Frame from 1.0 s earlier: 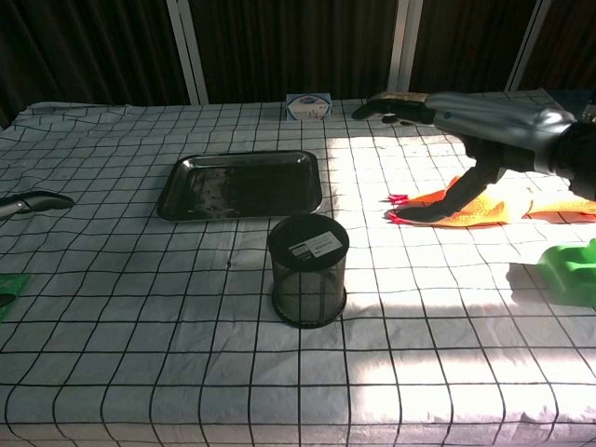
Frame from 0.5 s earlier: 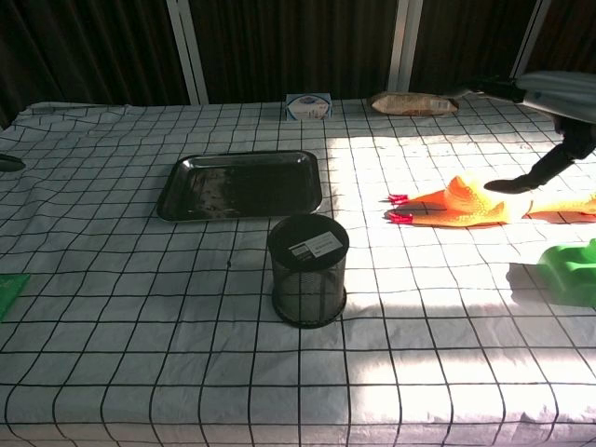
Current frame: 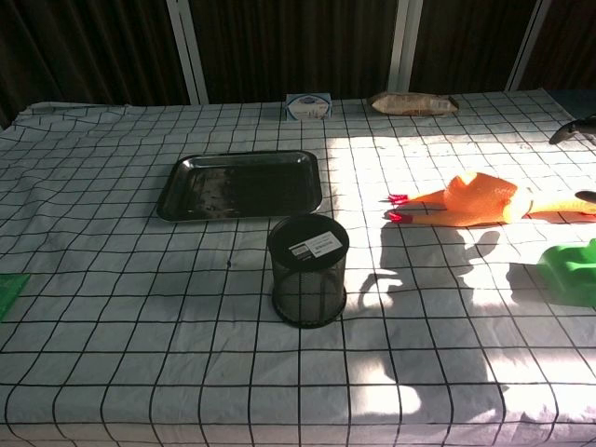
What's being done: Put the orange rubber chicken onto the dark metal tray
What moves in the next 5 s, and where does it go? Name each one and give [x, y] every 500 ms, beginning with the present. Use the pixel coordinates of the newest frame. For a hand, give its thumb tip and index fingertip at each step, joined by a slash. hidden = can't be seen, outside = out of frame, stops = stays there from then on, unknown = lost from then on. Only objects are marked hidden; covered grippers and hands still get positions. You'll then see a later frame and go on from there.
orange rubber chicken: [503, 202] [503, 202] [505, 200] [497, 165] [439, 116] [310, 108] [209, 129] [174, 135] [166, 144] [167, 146] [182, 135]
left robot hand: outside outside outside outside outside [15, 186]/[48, 59] [54, 166]/[76, 47] [82, 172]/[103, 64] [100, 176]/[113, 106] [102, 175]/[113, 115] [104, 181]/[131, 91]
right robot hand: [575, 195]/[549, 142] [562, 221]/[548, 191] [547, 216]/[544, 190] [537, 180]/[539, 154] [483, 130]/[491, 90] [356, 113]/[356, 63] [258, 131]/[251, 82] [223, 134]/[218, 86] [220, 132]/[213, 85] [224, 132]/[217, 85] [229, 137]/[222, 90]

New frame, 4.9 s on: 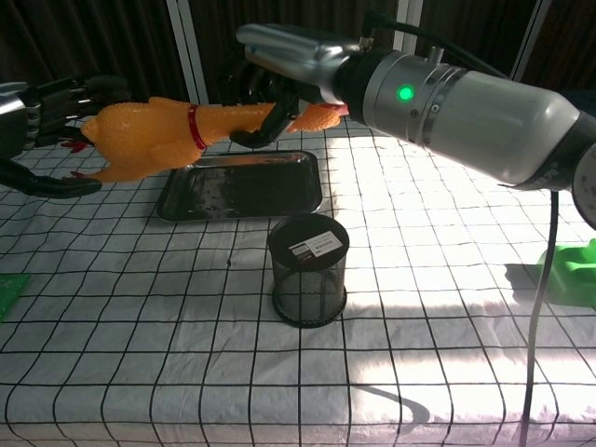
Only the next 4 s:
orange rubber chicken: [183, 134] [178, 140] [175, 139] [186, 132] [233, 121] [254, 140] [250, 175] [260, 179] [258, 186]
dark metal tray: [241, 185] [241, 185] [241, 185] [241, 185] [241, 185] [238, 186] [226, 186] [217, 184] [217, 184]
left robot hand: [101, 185]/[130, 90] [112, 165]/[135, 94] [116, 157]/[122, 107] [100, 154]/[112, 60] outside outside outside outside outside
right robot hand: [230, 137]/[223, 89] [224, 138]/[218, 90] [223, 132]/[220, 83] [230, 133]/[226, 87] [270, 126]/[270, 87] [277, 151]/[288, 117] [269, 188]/[283, 142] [319, 160]/[303, 84] [368, 139]/[352, 50]

